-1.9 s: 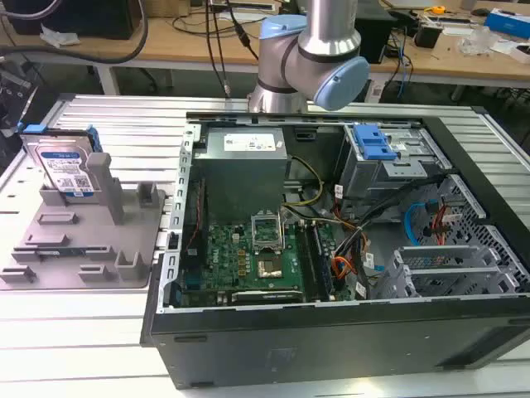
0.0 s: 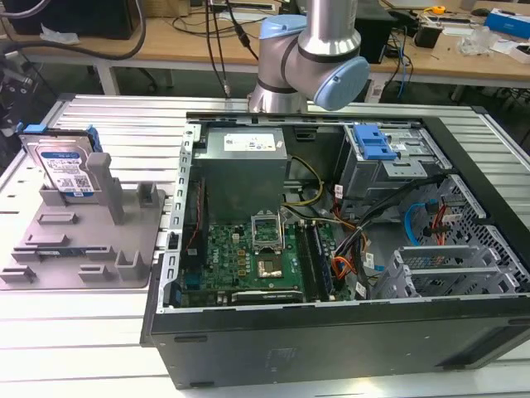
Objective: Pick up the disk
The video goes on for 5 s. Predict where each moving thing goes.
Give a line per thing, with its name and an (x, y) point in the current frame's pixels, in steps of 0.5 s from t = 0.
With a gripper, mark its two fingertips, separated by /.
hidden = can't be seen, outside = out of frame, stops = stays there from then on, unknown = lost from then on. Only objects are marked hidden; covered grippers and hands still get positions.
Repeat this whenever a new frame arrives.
black two-finger gripper: (7, 153)/(18, 133) (15, 152)/(16, 135) (23, 151)/(13, 136) (27, 150)/(11, 138) (27, 148)/(10, 139) (26, 147)/(10, 141) (26, 145)/(9, 142) (25, 144)/(8, 144) (25, 145)/(6, 148) (24, 145)/(4, 152) (24, 146)/(2, 158)

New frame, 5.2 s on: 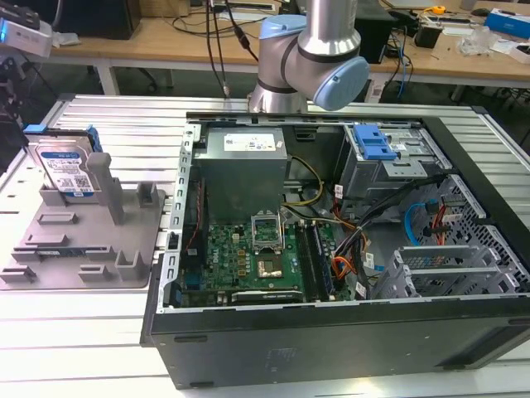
black two-finger gripper: (23, 146)/(2, 161) (23, 147)/(2, 167) (24, 145)/(4, 167) (28, 135)/(10, 156) (32, 127)/(17, 146) (35, 118)/(24, 135) (37, 111)/(29, 126) (31, 113)/(20, 128) (29, 114)/(17, 129) (29, 114)/(17, 129) (34, 116)/(23, 130)

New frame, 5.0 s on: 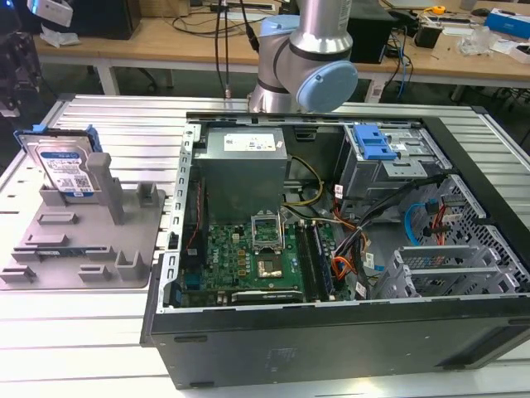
black two-finger gripper: (34, 116)/(23, 130) (37, 121)/(26, 134) (40, 125)/(28, 138) (41, 127)/(30, 140) (42, 130)/(32, 143) (43, 133)/(33, 146) (44, 136)/(34, 149) (45, 138)/(36, 152) (46, 141)/(37, 154) (46, 144)/(38, 156) (45, 148)/(39, 156)

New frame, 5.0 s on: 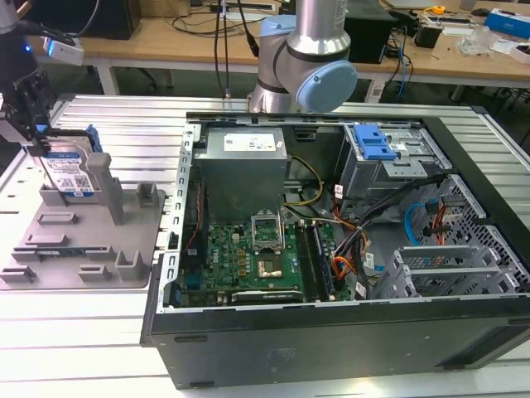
hard disk in blue caddy: (68, 166) (68, 166) (68, 166) (68, 166) (68, 166) (68, 166) (67, 163) (65, 159) (59, 149) (55, 142) (50, 132)
black two-finger gripper: (45, 148)/(39, 156) (45, 149)/(39, 156) (45, 150)/(40, 157) (45, 150)/(41, 157) (45, 151)/(41, 157) (45, 151)/(41, 157) (43, 148)/(40, 154) (41, 144)/(37, 150) (33, 133)/(30, 139) (27, 125)/(24, 131) (20, 115)/(17, 121)

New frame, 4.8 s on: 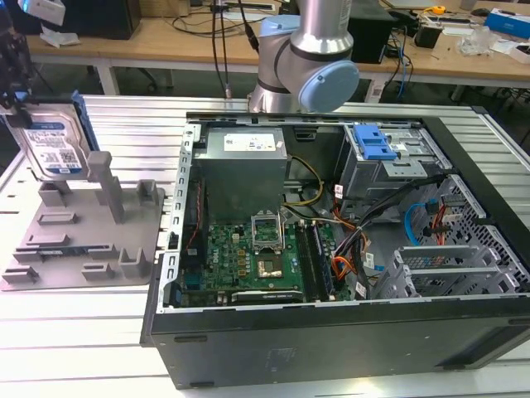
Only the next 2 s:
hard disk in blue caddy: (52, 138) (46, 124) (39, 108) (29, 89) (20, 69)
black two-finger gripper: (24, 121)/(21, 127) (15, 106)/(11, 112) (9, 97)/(5, 103) outside outside

